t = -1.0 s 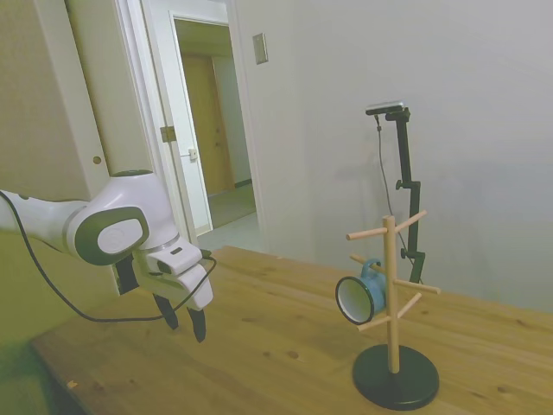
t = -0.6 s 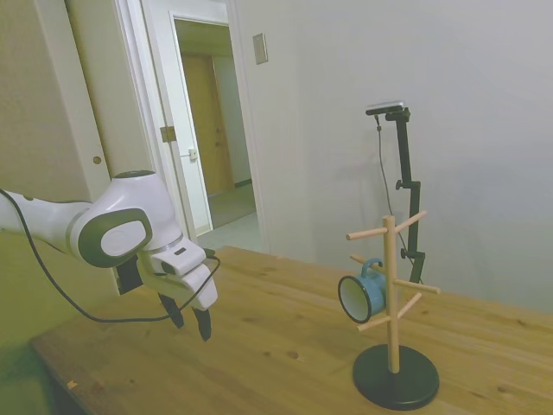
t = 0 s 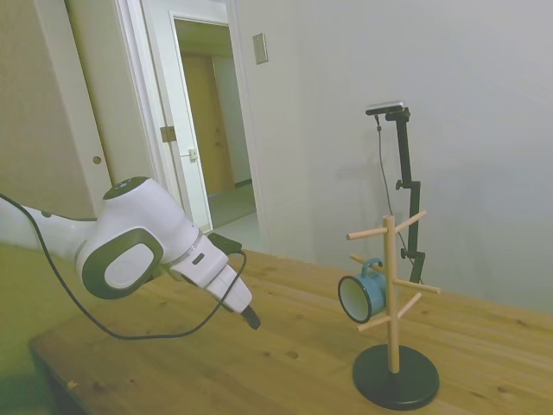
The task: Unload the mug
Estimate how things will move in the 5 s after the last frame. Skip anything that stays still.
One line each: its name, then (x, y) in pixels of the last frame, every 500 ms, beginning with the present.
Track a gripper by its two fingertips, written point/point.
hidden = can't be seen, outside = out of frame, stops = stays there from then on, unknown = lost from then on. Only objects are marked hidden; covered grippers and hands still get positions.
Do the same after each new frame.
blue enamel mug: (363, 294) (362, 295) (361, 295) (362, 295) (365, 295) (365, 296) (366, 295) (368, 293) (364, 284) (352, 272) (322, 262)
gripper: (255, 325)/(232, 310) (295, 313)/(273, 295) (327, 300)/(304, 281) (352, 299)/(328, 278) (382, 306)/(356, 285) (382, 304)/(357, 285) (375, 299)/(361, 288) (367, 293)/(365, 291) (363, 283)/(363, 283) (350, 273)/(350, 273) (324, 258)/(324, 258)

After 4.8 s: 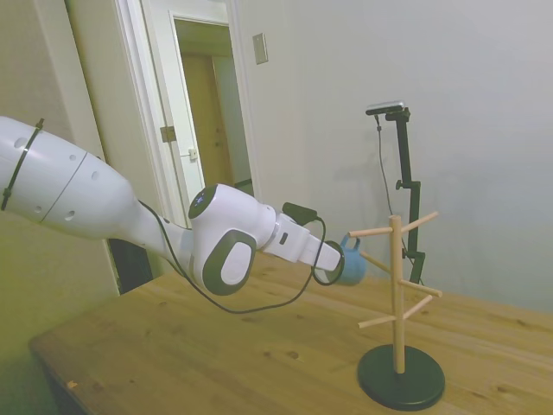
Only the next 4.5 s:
blue enamel mug: (340, 263) (295, 260) (257, 276) (215, 308) (218, 327) (225, 335) (232, 342) (234, 343) stops
gripper: (337, 263)/(337, 263) (294, 262)/(294, 262) (257, 278)/(257, 278) (208, 308)/(208, 308) (208, 328)/(208, 328) (218, 340)/(218, 340) (221, 344)/(221, 344) (225, 345)/(225, 345) (227, 345)/(226, 344) (232, 342)/(219, 336)

